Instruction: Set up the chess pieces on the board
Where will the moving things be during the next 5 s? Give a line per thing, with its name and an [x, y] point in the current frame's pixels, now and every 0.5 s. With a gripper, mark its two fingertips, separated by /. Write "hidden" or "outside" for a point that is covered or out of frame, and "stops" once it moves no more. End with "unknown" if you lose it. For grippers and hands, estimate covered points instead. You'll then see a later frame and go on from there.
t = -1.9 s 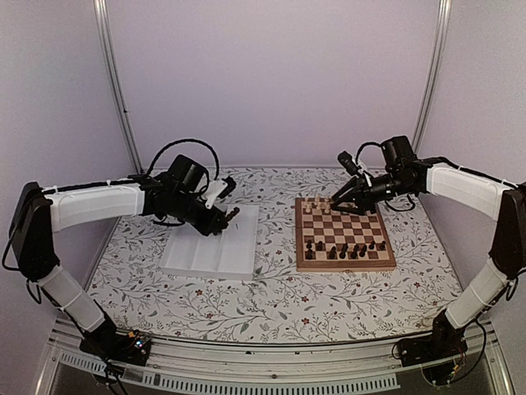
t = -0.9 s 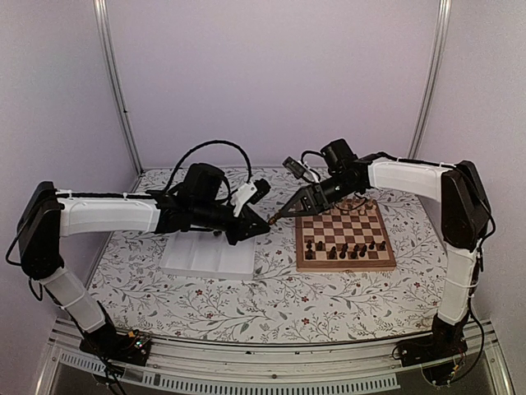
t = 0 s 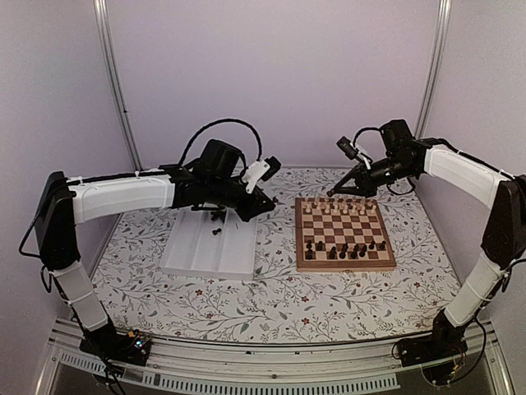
tall dark chess piece: [333, 192] [327, 224] [325, 236] [323, 249] [322, 253] stops
dark chess pawn: [275, 200] [251, 201] [250, 200] [249, 200] [249, 200] [252, 204] [269, 225] hidden hidden [310, 219] [309, 222]
robot's left gripper: [271, 205]/[273, 207] [248, 207]/[250, 208] [247, 205]/[249, 207] [247, 205]/[248, 206] [247, 205]/[249, 207] [248, 208]/[250, 210] [267, 232]/[268, 233] [276, 245]/[276, 246] [278, 250]/[278, 251] [267, 229]/[269, 236] [301, 210]/[305, 224]
robot's right gripper: [334, 191]/[335, 190] [329, 222]/[330, 220] [324, 243]/[324, 241] [323, 253]/[323, 251] [322, 254]/[322, 251] [322, 257]/[323, 247] [302, 219]/[302, 203] [280, 247]/[276, 230] [282, 250]/[280, 245] [295, 238]/[295, 233] [306, 230]/[305, 226]

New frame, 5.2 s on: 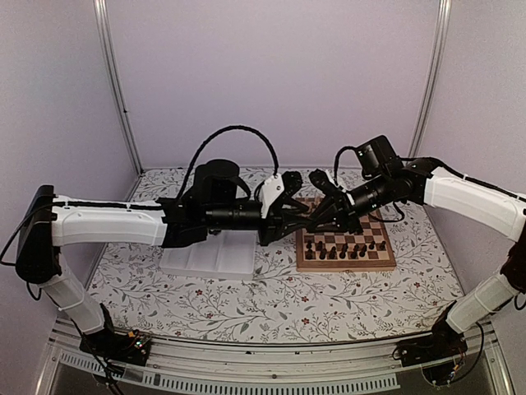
dark chess pawn: [308, 224] [318, 216] hidden hidden [308, 231] [308, 231] [308, 231] [309, 230] [309, 230] [317, 230] [346, 229]
robot's left gripper: [308, 210]/[311, 221] [314, 213]/[315, 217] [321, 204]/[322, 206] [314, 218]/[315, 220] [307, 225]/[309, 227] [304, 225]/[309, 231] [268, 169]/[278, 180] [234, 170]/[249, 182] stops
robot's right gripper: [308, 230]/[307, 225] [312, 227]/[310, 221] [350, 215]/[352, 201] [357, 205]/[364, 192] [357, 205]/[365, 191] [356, 205]/[364, 191] [328, 205]/[333, 195] [308, 228]/[312, 220] [307, 229]/[310, 224] [308, 228]/[309, 226] [321, 218]/[322, 216]

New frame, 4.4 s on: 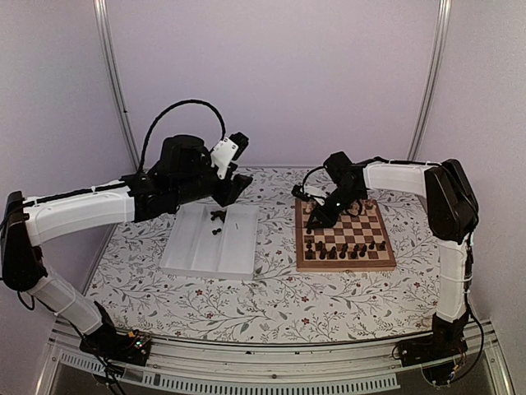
dark chess pawn: [309, 230] [338, 229] [367, 229] [373, 239] [374, 247] [373, 253] stops
robot's left gripper: [236, 168]/[251, 180] [236, 169]/[250, 182] [238, 173]/[252, 186] [239, 177]/[253, 189] [239, 177]/[253, 189] [240, 176]/[254, 189] [238, 178]/[253, 191] [217, 180]/[227, 184] [208, 207]/[218, 212] [209, 223]/[219, 229] [212, 231]/[217, 234]
robot's right gripper: [308, 228]/[309, 225] [313, 226]/[314, 224] [363, 220]/[364, 218] [380, 240]/[381, 238] [375, 246]/[376, 244] [373, 250]/[374, 248] [373, 251]/[376, 244] [370, 233]/[375, 226] stops

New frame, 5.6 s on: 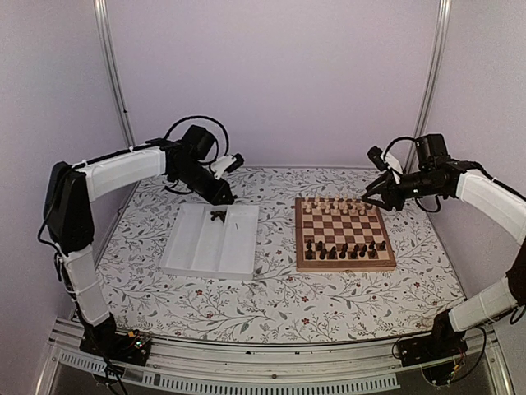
dark chess pawn: [233, 197] [273, 214] [285, 218] [286, 217] [300, 222] [319, 228] [330, 233] [330, 240] [330, 244] stops
robot's left gripper: [231, 201]/[233, 203] [275, 219]/[276, 222] [284, 218]/[285, 221] [285, 217]/[286, 220] [277, 214]/[281, 224] [271, 211]/[276, 222] [271, 213]/[276, 224] [272, 215]/[276, 226] stops
robot's right gripper: [362, 199]/[366, 191] [308, 203]/[308, 194] [291, 215]/[291, 208] [287, 217]/[287, 216] [304, 215]/[304, 213] [330, 218]/[331, 216] [331, 235]/[331, 233] [330, 238]/[331, 237] [331, 242]/[331, 240] [330, 244]/[332, 241] [332, 236]/[334, 232]

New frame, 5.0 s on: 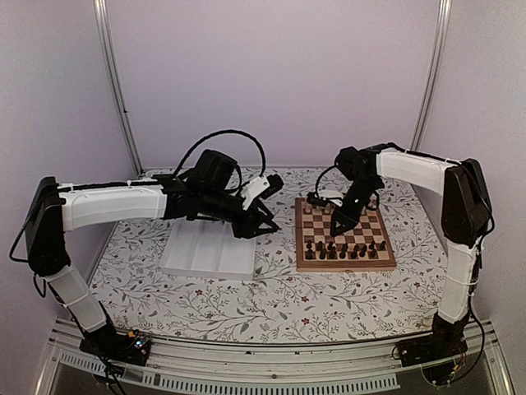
dark chess pawn: [373, 253] [373, 253] [373, 253] [373, 252] [373, 248] [368, 236] [362, 243] stops
robot's left gripper: [273, 219]/[278, 230] [273, 218]/[277, 230] [272, 219]/[277, 230] [272, 221]/[277, 232] [272, 220]/[277, 231] [273, 221]/[277, 232] [273, 222]/[277, 233] [272, 222]/[277, 233] [251, 206]/[259, 214] [213, 201]/[223, 205] [210, 210]/[219, 215]
robot's right gripper: [334, 234]/[336, 230] [374, 242]/[377, 238] [372, 246]/[375, 242] [372, 252]/[375, 248] [373, 247]/[375, 245] [366, 233]/[368, 232] [361, 242]/[362, 240] [358, 240]/[361, 237] [358, 220]/[361, 216] [359, 211]/[363, 205] [356, 214]/[360, 207]

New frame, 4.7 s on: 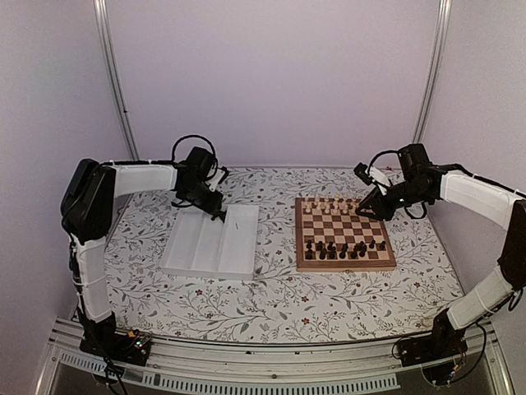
dark chess pawn: [215, 217] [215, 217] [215, 217] [231, 222] [252, 229] [272, 238] hidden hidden [315, 218] [315, 221] [316, 225]
robot's left gripper: [210, 205]/[219, 209] [209, 215]/[217, 219] [211, 217]/[216, 220] [210, 216]/[212, 217] [239, 214]/[240, 216] [274, 246]/[274, 247] [280, 248]/[281, 249] [277, 252]/[278, 253] [293, 236]/[295, 248] [310, 221]/[314, 233] [314, 223]/[316, 231]
robot's right gripper: [357, 212]/[361, 206] [356, 214]/[359, 208] [355, 214]/[359, 208] [354, 214]/[357, 208] [328, 215]/[329, 206] [292, 243]/[289, 229] [285, 256]/[282, 242] [291, 258]/[289, 252] [315, 226]/[315, 221] [317, 230]/[315, 225] [318, 231]/[317, 227]

